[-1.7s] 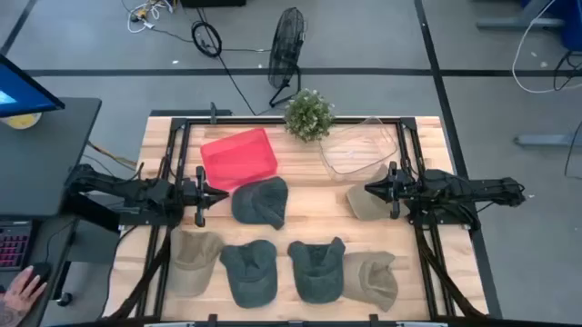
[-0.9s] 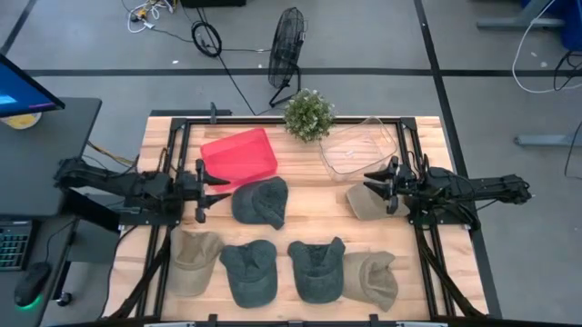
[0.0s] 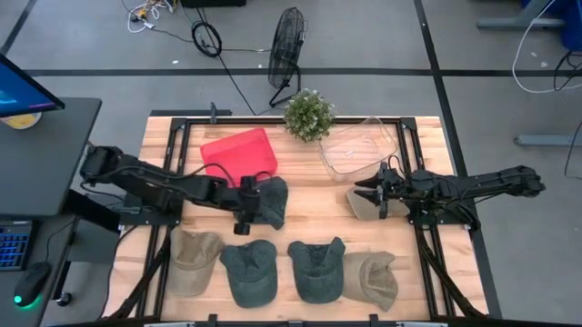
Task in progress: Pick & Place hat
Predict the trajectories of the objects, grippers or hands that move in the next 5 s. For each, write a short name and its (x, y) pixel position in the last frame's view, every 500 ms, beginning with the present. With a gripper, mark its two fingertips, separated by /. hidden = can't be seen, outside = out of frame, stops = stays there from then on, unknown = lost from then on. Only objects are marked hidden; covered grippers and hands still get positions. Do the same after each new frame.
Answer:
dark green cap: (260, 202) (262, 198) (265, 194) (256, 180) (242, 163) (231, 149) (233, 153) stops
robot's left gripper: (263, 204)/(262, 214) (264, 203)/(260, 215) (268, 209)/(268, 209) (245, 161)/(245, 162) (238, 152)/(238, 152) (234, 160)/(233, 163) (247, 165)/(246, 173) (258, 198)/(256, 207) (249, 245)/(248, 253) (253, 267)/(252, 276) (255, 273)/(255, 281)
robot's right gripper: (354, 191)/(355, 184) (354, 191)/(355, 185) (354, 192)/(355, 186) (354, 193)/(355, 186) (354, 193)/(355, 186) (354, 193)/(355, 187) (354, 193)/(355, 187) (354, 193)/(355, 187) (354, 194)/(355, 187) (354, 196)/(353, 189) (347, 208)/(345, 200)

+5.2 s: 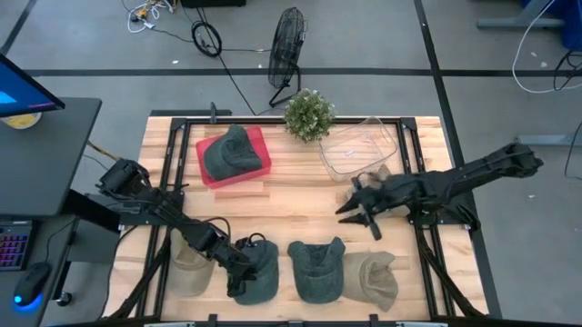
dark green cap: (253, 271) (253, 244) (234, 164) (235, 159) (236, 153) stops
robot's left gripper: (255, 275)/(255, 279) (251, 254)/(250, 254) (227, 183)/(227, 183) (224, 155)/(223, 156) (230, 162)/(230, 163) (234, 161)/(231, 166) (239, 160)/(233, 169) (250, 166)/(250, 178) (252, 177)/(253, 188) (254, 186)/(256, 198) (262, 197)/(263, 208)
robot's right gripper: (338, 223)/(336, 215) (325, 235)/(323, 227) (323, 234)/(320, 225) (323, 234)/(320, 225) (322, 229)/(320, 221) (322, 229)/(320, 221) (321, 231)/(318, 221) (317, 262)/(311, 249) (319, 273)/(316, 261) (322, 280)/(319, 272) (318, 275)/(317, 272)

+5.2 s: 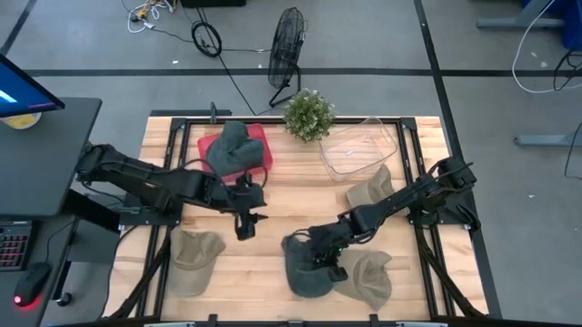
dark green cap: (309, 265) (290, 238) (284, 227) (269, 206) (247, 177) (238, 160) (232, 147) (236, 147) stops
robot's left gripper: (266, 205)/(267, 217) (283, 227)/(279, 239) (284, 229)/(282, 239) (267, 227)/(267, 227) (238, 181)/(237, 182) (236, 146)/(236, 147) (232, 157)/(231, 158) (235, 157)/(234, 162) (246, 148)/(246, 160) (259, 151)/(261, 162) (279, 180)/(278, 192)
robot's right gripper: (313, 268)/(313, 267) (296, 239)/(296, 239) (290, 231)/(290, 230) (292, 236)/(290, 231) (296, 246)/(293, 239) (297, 246)/(294, 239) (295, 241)/(292, 234) (295, 241)/(292, 234) (308, 230)/(306, 220) (365, 202)/(371, 194) (382, 190)/(389, 183)

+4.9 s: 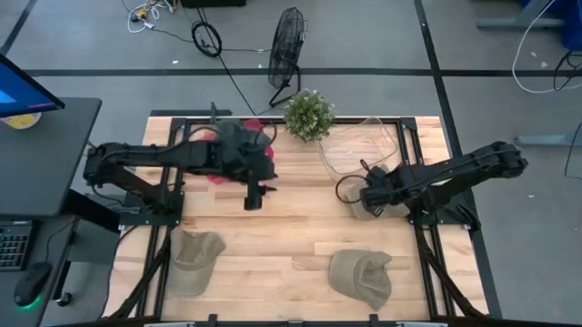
beige cap: (376, 196) (376, 196) (370, 201) (351, 173) (359, 130) (352, 146) (350, 147) stops
robot's left gripper: (276, 176)/(276, 188) (283, 178)/(283, 189) (281, 180)/(282, 190) (281, 180)/(282, 190) (282, 179)/(283, 190) (282, 179)/(283, 190) (282, 179)/(283, 190) (281, 180)/(283, 190) (281, 181)/(283, 190) (283, 206)/(281, 216) (283, 209)/(280, 219)
robot's right gripper: (379, 192)/(385, 185) (377, 193)/(384, 188) (370, 199)/(371, 198) (350, 161)/(350, 160) (366, 128)/(366, 127) (354, 143)/(354, 142) (347, 153)/(349, 151) (341, 167)/(346, 159) (347, 225)/(352, 218) (355, 267)/(362, 262) (359, 279)/(368, 275)

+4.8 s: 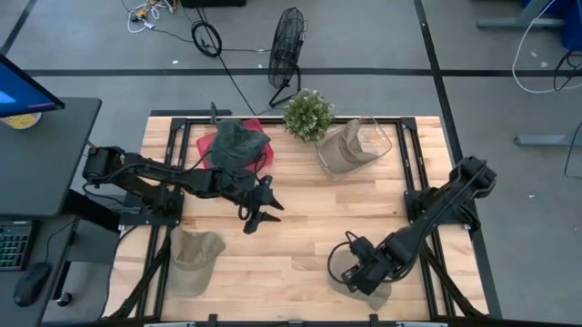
beige cap: (361, 277) (361, 274) (357, 264) (359, 181) (353, 144) (349, 146) stops
robot's left gripper: (283, 210)/(280, 220) (283, 209)/(280, 219) (283, 209)/(280, 220) (284, 208)/(281, 219) (284, 208)/(281, 219) (284, 209)/(281, 219) (283, 209)/(281, 219) (266, 214)/(263, 224) (210, 236)/(214, 245) (196, 256)/(199, 265) (190, 263)/(192, 272)
robot's right gripper: (356, 278)/(365, 274) (354, 280)/(363, 276) (355, 268)/(356, 268) (367, 191)/(368, 191) (359, 145)/(359, 145) (353, 154)/(353, 154) (351, 163)/(352, 160) (355, 164)/(360, 156) (329, 174)/(333, 165) (324, 180)/(328, 171) (322, 179)/(326, 170)

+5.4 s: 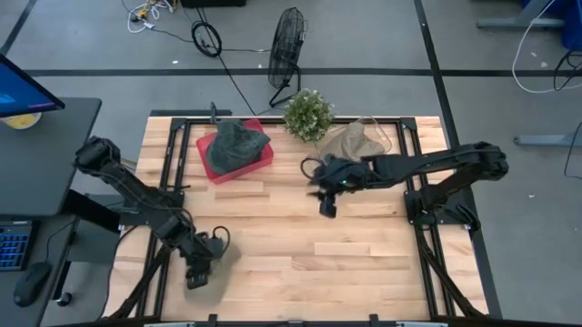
beige cap: (209, 272) (227, 257) (245, 242) (263, 227) (264, 223) (266, 220) (284, 199) (314, 168) (344, 136) (350, 137) (350, 145)
robot's left gripper: (208, 275)/(208, 275) (242, 242)/(242, 242) (254, 224)/(254, 224) (263, 224)/(263, 224) (268, 220)/(268, 220) (273, 216)/(273, 216) (273, 213)/(273, 213) (277, 206)/(276, 213) (280, 200)/(280, 211) (281, 200)/(280, 210) (279, 194)/(280, 204)
robot's right gripper: (309, 193)/(310, 183) (288, 226)/(285, 216) (271, 227)/(268, 217) (276, 225)/(274, 215) (273, 224)/(273, 215) (277, 222)/(278, 213) (277, 220)/(277, 217) (290, 210)/(290, 210) (343, 157)/(344, 156) (352, 158)/(352, 157) (349, 163)/(349, 159)

